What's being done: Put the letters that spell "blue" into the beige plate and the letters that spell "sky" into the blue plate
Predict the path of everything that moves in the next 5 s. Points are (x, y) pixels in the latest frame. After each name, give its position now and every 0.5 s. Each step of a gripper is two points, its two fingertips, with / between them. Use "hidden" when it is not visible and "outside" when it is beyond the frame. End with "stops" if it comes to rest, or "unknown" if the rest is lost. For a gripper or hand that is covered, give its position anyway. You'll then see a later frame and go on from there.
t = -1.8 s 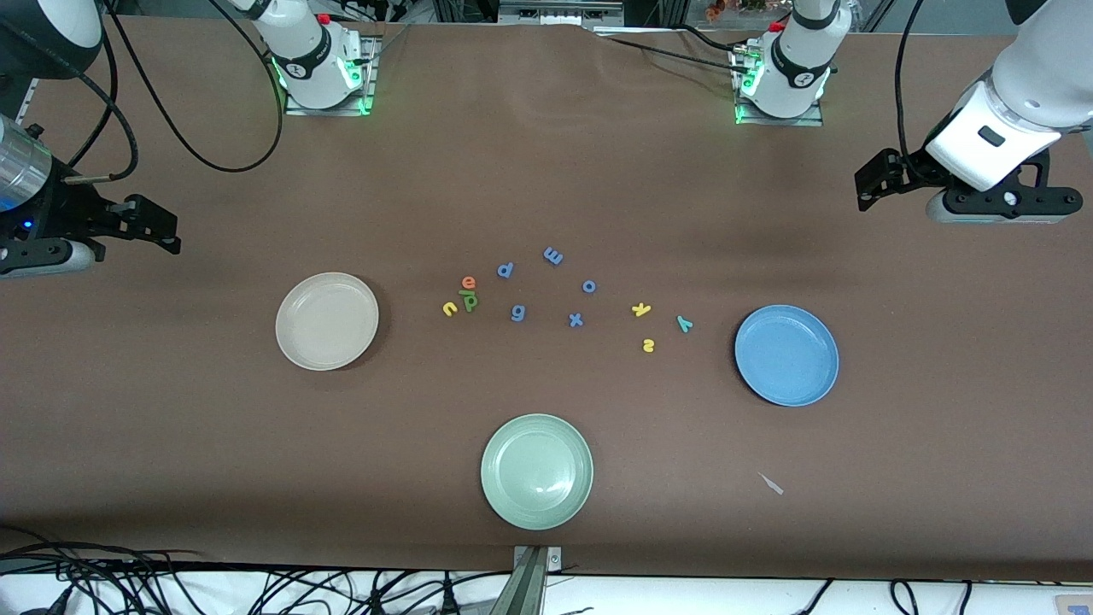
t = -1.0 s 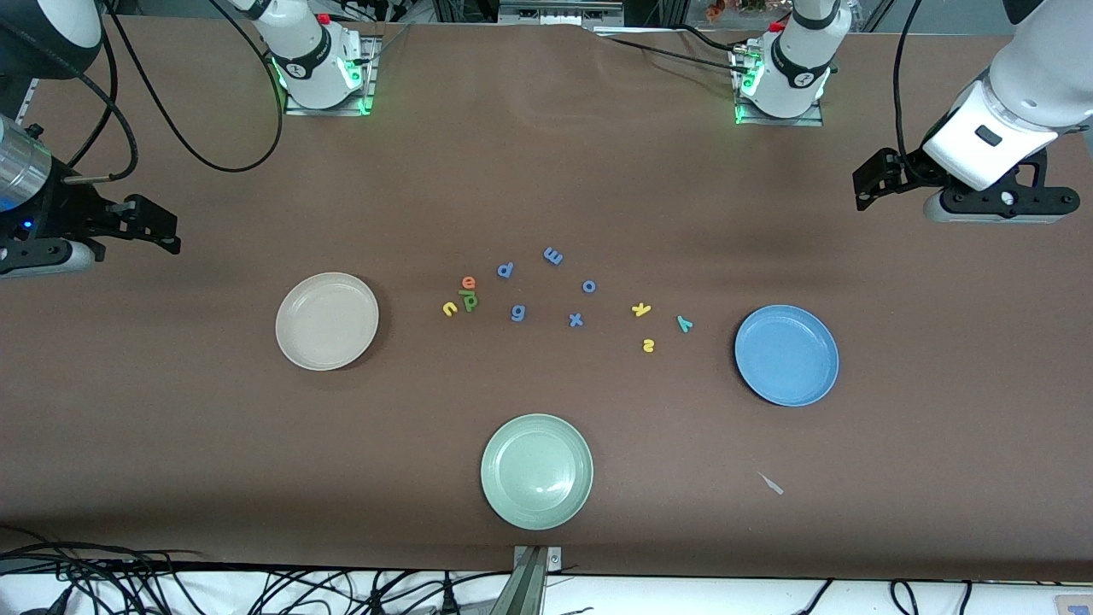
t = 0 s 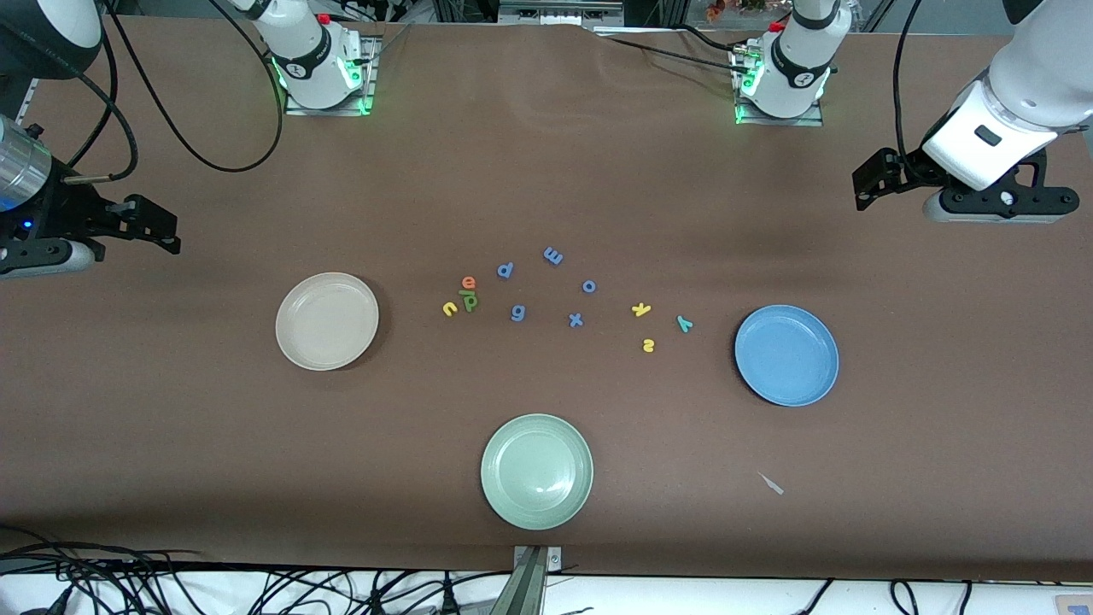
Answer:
robot's left gripper: (861, 202)/(930, 203) (857, 201)/(926, 204) (811, 229)/(874, 242) (728, 270)/(782, 289) (650, 281)/(694, 308) (641, 291)/(675, 322) (634, 289)/(662, 320) (626, 286)/(653, 318) (637, 302)/(646, 313) (669, 303)/(676, 311) (762, 325)/(771, 334)
robot's right gripper: (108, 254)/(176, 248) (108, 254)/(176, 248) (108, 254)/(176, 248) (109, 255)/(176, 248) (148, 262)/(211, 254) (160, 264)/(221, 254) (292, 286)/(344, 281) (384, 289)/(430, 293) (420, 298)/(458, 310) (426, 305)/(461, 318) (433, 309)/(463, 319)

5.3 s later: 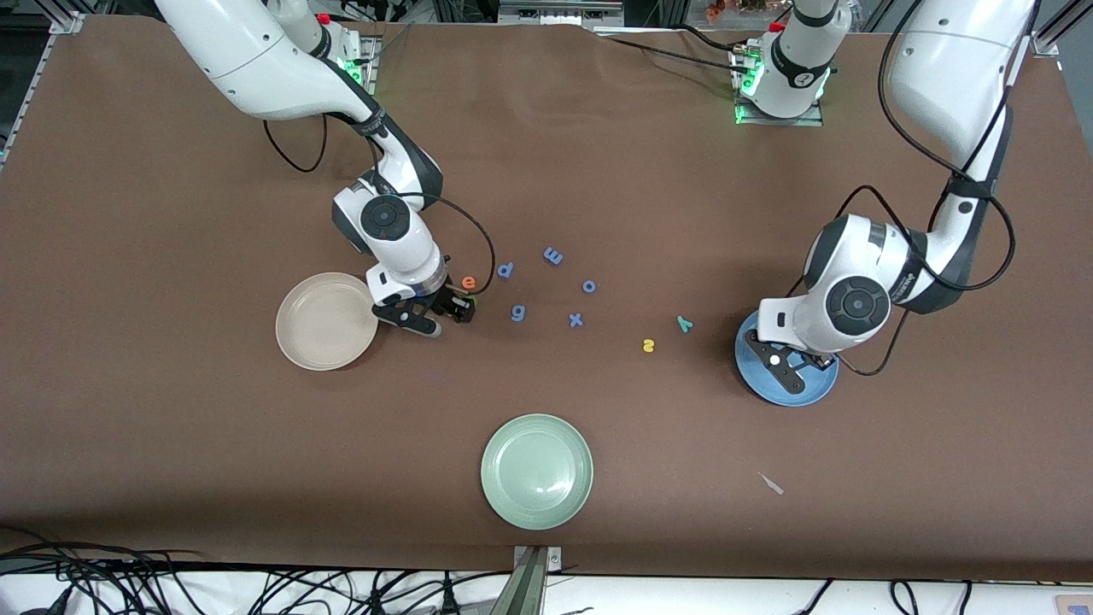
yellow letter s: (647, 345) (647, 345) (647, 345) hidden hidden hidden hidden hidden hidden hidden (772, 357)
robot's left gripper: (784, 335)/(793, 344) (766, 330)/(795, 358) (712, 330)/(757, 352) (638, 333)/(683, 345) (631, 341)/(667, 351) (636, 341)/(656, 346) (656, 340)/(667, 342) (738, 342)/(750, 344) (773, 355)/(784, 357) (742, 341)/(781, 353) (693, 317)/(740, 322)

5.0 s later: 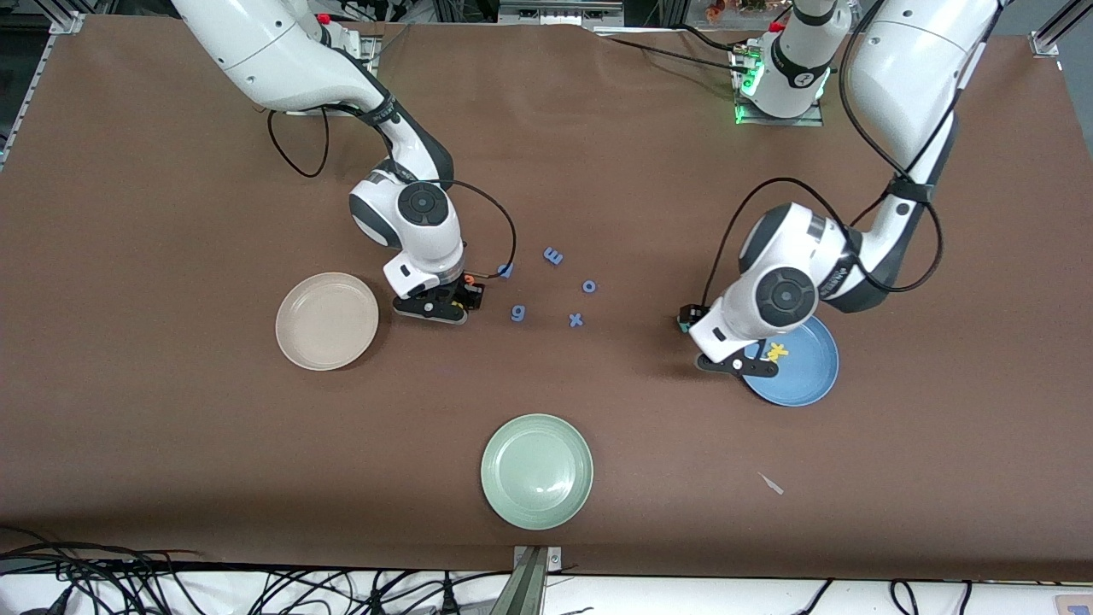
teal letter y: (683, 323) hidden hidden hidden hidden hidden hidden hidden (781, 333) stops
yellow letter u: (458, 307) hidden hidden hidden (335, 323) stops
robot's left gripper: (695, 318)/(743, 324) (664, 320)/(704, 314) (681, 325)/(702, 320) (685, 324)/(696, 321) (714, 316)/(726, 314) (778, 328)/(793, 328) (760, 327)/(808, 331) (805, 316)/(866, 321) (862, 260)/(933, 262) (873, 218)/(940, 217) (874, 208)/(941, 207)
robot's right gripper: (437, 305)/(466, 310) (444, 308)/(456, 310) (379, 313)/(392, 313) (328, 307)/(357, 304) (373, 294)/(407, 301) (433, 290)/(462, 304) (436, 295)/(463, 308) (441, 295)/(466, 307) (445, 293)/(468, 305) stops

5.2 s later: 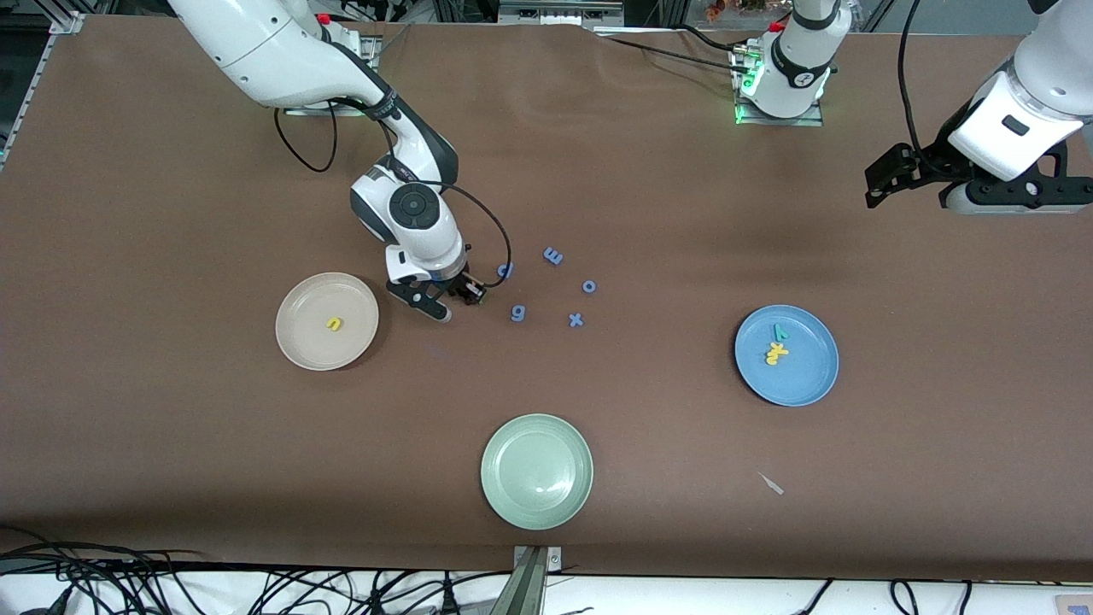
orange letter e: hidden hidden hidden (456, 268) (456, 268) (456, 268) (456, 268) (456, 268) (456, 268) (455, 268) (436, 280)
robot's right gripper: (454, 292)/(469, 301) (457, 292)/(470, 299) (462, 294)/(465, 296) (415, 301)/(419, 302) (331, 307)/(339, 307) (346, 296)/(381, 301) (427, 266)/(458, 278) (441, 262)/(470, 274) (441, 259)/(470, 270) (445, 263)/(467, 271) (442, 273)/(454, 277)

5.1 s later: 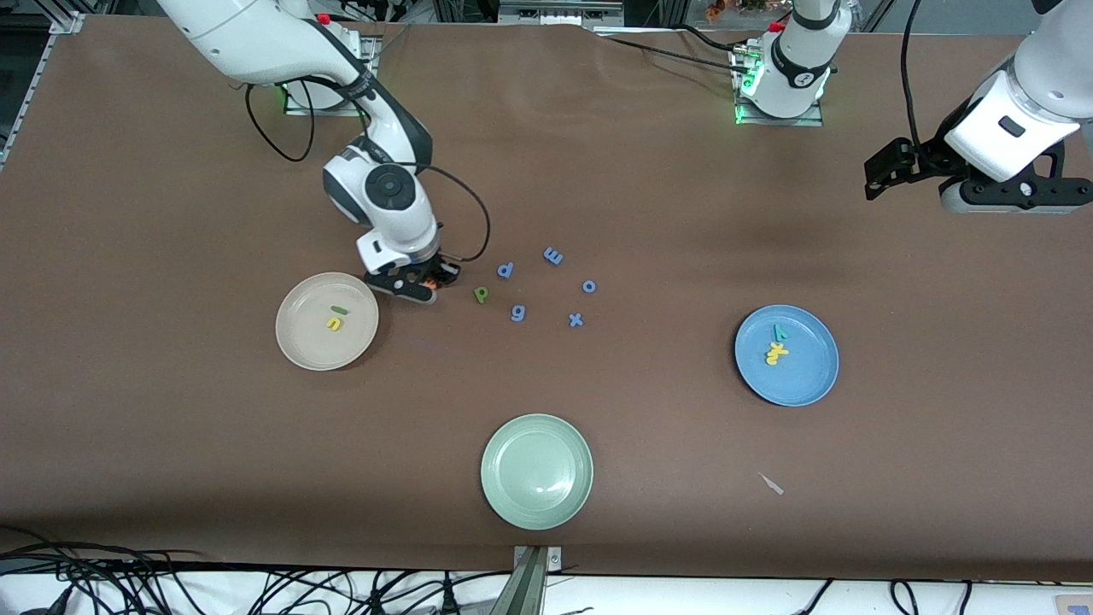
orange letter e: (430, 284) hidden hidden (357, 316) stops
green letter b: (480, 294) (480, 294) (480, 294) (480, 294) (480, 294) (480, 294) (480, 294) hidden hidden hidden (297, 345)
robot's right gripper: (423, 281)/(435, 285) (352, 302)/(366, 303) (337, 298)/(373, 302) (414, 286)/(448, 297) (458, 285)/(489, 298) (468, 288)/(498, 300) (476, 291)/(492, 298) (464, 298)/(477, 302) (355, 309)/(371, 309) (289, 326)/(305, 323) (281, 326)/(319, 318)

